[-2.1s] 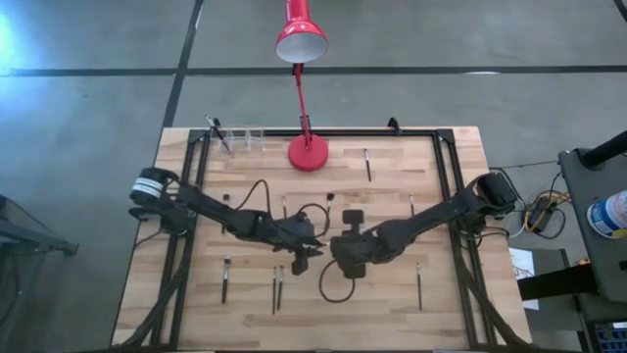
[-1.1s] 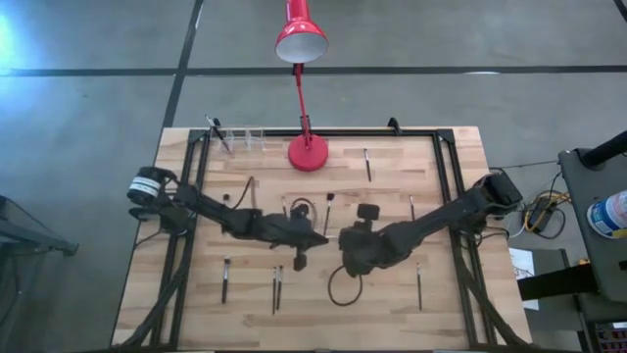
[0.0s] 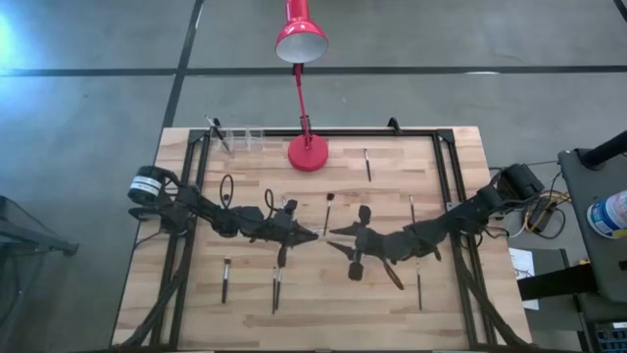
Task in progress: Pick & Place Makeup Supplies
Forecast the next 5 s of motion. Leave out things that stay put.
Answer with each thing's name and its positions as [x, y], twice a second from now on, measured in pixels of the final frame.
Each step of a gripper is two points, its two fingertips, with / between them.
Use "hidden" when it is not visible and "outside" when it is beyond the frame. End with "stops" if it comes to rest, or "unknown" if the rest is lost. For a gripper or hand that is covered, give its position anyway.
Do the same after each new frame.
robot's left gripper: [317, 237]/[317, 237] [319, 240]/[319, 240] [320, 240]/[320, 240] [320, 240]/[319, 244] [324, 241]/[323, 246] [325, 234]/[325, 234] [284, 161]/[284, 161] [229, 106]/[229, 106] [221, 104]/[221, 104] stops
robot's right gripper: [327, 241]/[329, 232] [323, 241]/[324, 232] [323, 239]/[323, 237] [324, 239]/[324, 239] [324, 239]/[324, 239] [325, 234]/[325, 233] [331, 229]/[332, 224] [335, 223]/[335, 223] [335, 225]/[335, 224] [336, 230]/[336, 229] [336, 233]/[336, 232]

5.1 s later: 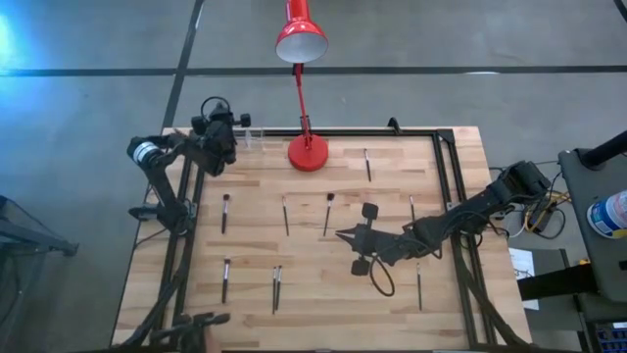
robot's left gripper: [220, 104]/[221, 104] [218, 105]/[220, 105] [227, 107]/[227, 107] [269, 168]/[269, 168] [273, 231]/[273, 231] [274, 264]/[275, 267] [272, 266]/[277, 272] [269, 265]/[274, 270] [270, 267]/[275, 272] [268, 267]/[268, 267] [275, 240]/[275, 240]
robot's right gripper: [336, 233]/[336, 233] [336, 234]/[337, 234] [336, 233]/[336, 232] [340, 226]/[341, 226] [345, 232]/[346, 231] [350, 241]/[350, 240] [354, 251]/[354, 251] stops

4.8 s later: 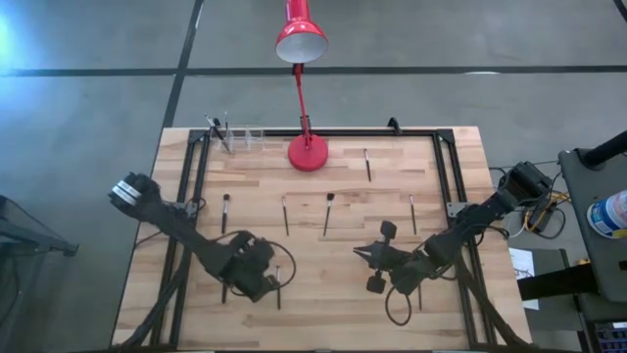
robot's left gripper: [270, 258]/[270, 258] [266, 203]/[266, 203] [260, 140]/[260, 140] [217, 105]/[217, 105] [214, 106]/[214, 106] [217, 109]/[218, 109] [216, 111]/[217, 111] [221, 114]/[221, 114] [222, 119]/[222, 119] [219, 116]/[223, 117] [236, 139]/[238, 140]

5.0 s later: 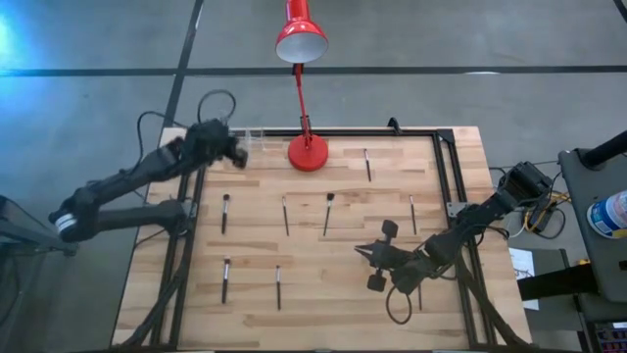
robot's left gripper: [236, 139]/[238, 140] [251, 197]/[251, 197] [241, 242]/[241, 242] [227, 265]/[232, 269] [223, 268]/[228, 272] [225, 269]/[229, 272] [230, 269]/[231, 270] [270, 224]/[271, 225] [262, 153]/[264, 154] [235, 113]/[237, 114] [235, 113]/[237, 113]

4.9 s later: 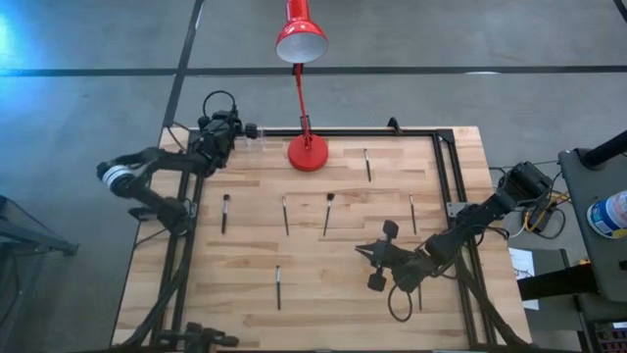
robot's left gripper: [234, 112]/[236, 112] [234, 115]/[236, 115] [233, 117]/[238, 118] [247, 124]/[249, 125] [268, 188]/[268, 188] [267, 194]/[267, 194] stops
robot's right gripper: [356, 248]/[356, 248] [355, 248]/[355, 248] [355, 249]/[355, 248] [354, 243]/[354, 242] [358, 221]/[358, 221] [362, 200]/[362, 200] [368, 172]/[369, 172] [372, 163]/[376, 161] [364, 162]/[370, 160] [361, 157]/[366, 155] [362, 155]/[369, 152]

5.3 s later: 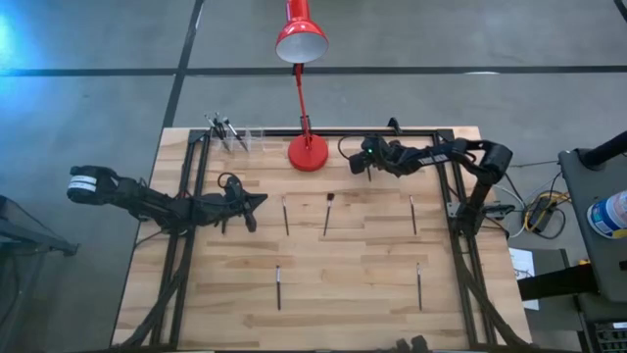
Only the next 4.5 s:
small-headed black makeup brush: [367, 165] [367, 165] [367, 165] [366, 165] [376, 164] [366, 180] [358, 187] [344, 198] [321, 216] [313, 222]
robot's left gripper: [268, 196]/[268, 196] [268, 196]/[268, 196] [268, 196]/[268, 196] [268, 196]/[268, 196] [268, 196]/[268, 196] [268, 196]/[268, 196] [270, 193]/[270, 193] [290, 215]/[290, 215] [310, 219]/[309, 227] [311, 216]/[310, 226]
robot's right gripper: [361, 155]/[369, 152] [364, 153]/[371, 151] [360, 153]/[366, 152] [362, 154]/[365, 153] [367, 153]/[367, 153] [358, 166]/[358, 166] [352, 180]/[352, 180] [340, 189]/[340, 189] [316, 209]/[316, 208] [310, 218]/[310, 217]

